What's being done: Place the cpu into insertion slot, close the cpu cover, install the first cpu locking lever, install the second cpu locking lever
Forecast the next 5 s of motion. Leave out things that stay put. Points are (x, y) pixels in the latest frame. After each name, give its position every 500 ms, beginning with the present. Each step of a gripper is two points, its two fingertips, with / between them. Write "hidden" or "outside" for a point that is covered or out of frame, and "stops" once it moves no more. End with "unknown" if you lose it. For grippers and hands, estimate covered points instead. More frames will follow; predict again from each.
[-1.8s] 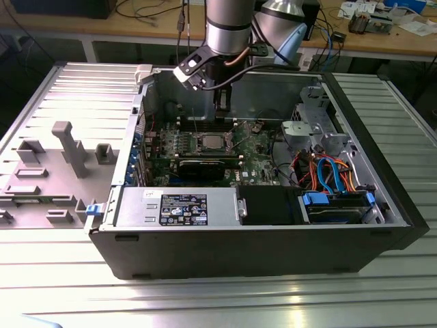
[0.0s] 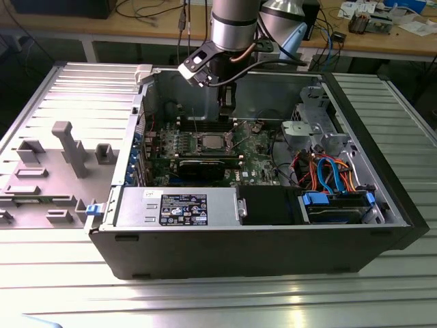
gripper: (222, 129)/(222, 129) (222, 129)/(222, 129) (224, 129)/(224, 129) (226, 129)/(226, 129) (226, 129)/(226, 129) (226, 129)/(226, 129) (228, 129)/(228, 129) stops

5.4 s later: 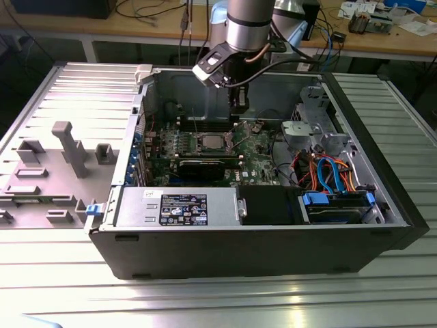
gripper: (232, 129)/(232, 129) (236, 129)/(236, 129) (236, 129)/(236, 129) (237, 129)/(237, 129) (238, 129)/(238, 129) (240, 129)/(240, 129) (241, 129)/(241, 129) (243, 129)/(243, 129) stops

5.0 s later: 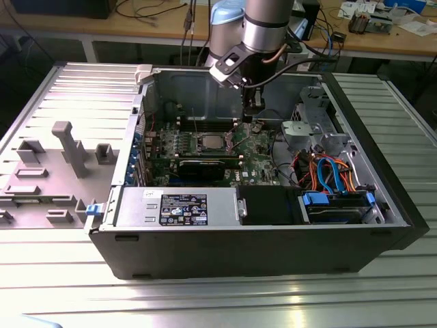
gripper: (245, 129)/(245, 129) (246, 129)/(246, 129) (247, 129)/(247, 129) (249, 129)/(249, 129) (251, 129)/(251, 129) (253, 129)/(253, 129) (254, 129)/(254, 129) (254, 129)/(254, 129) (254, 129)/(254, 129) (255, 130)/(255, 130) (257, 133)/(257, 133)

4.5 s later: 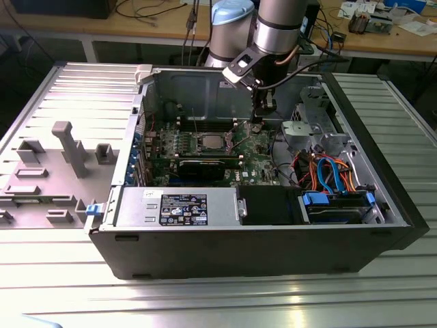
gripper: (255, 130)/(255, 130) (257, 133)/(257, 133) (257, 135)/(257, 135) (255, 137)/(255, 137) (254, 137)/(254, 137) (253, 137)/(253, 137) (252, 137)/(252, 137) (251, 137)/(251, 137) (251, 137)/(250, 137) stops

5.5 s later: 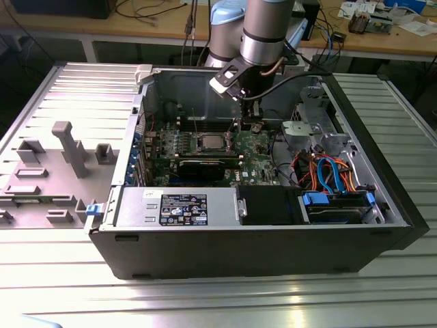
metal CPU socket cover: (233, 133) (232, 132) (231, 132) (230, 132) (230, 132) (230, 132) (226, 134) (218, 139) (214, 141) stops
gripper: (244, 137)/(244, 137) (242, 137)/(241, 137) (239, 137)/(239, 137) (238, 137)/(238, 137) (238, 137)/(238, 137) (238, 137)/(237, 137) (236, 137)/(236, 137) (234, 137)/(234, 137) (234, 137)/(234, 137) (230, 138)/(230, 138) (225, 139)/(225, 139)

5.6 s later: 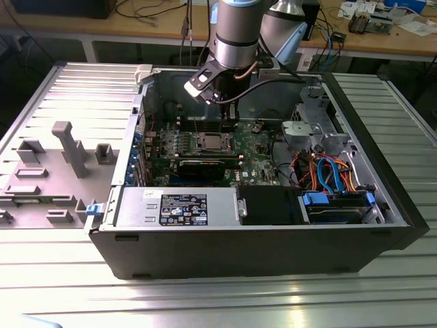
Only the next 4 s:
gripper: (224, 139)/(224, 139) (224, 140)/(224, 139) (224, 140)/(224, 139) (223, 140)/(223, 140) (218, 142)/(217, 141) (209, 143)/(209, 143) (204, 146)/(204, 146) stops

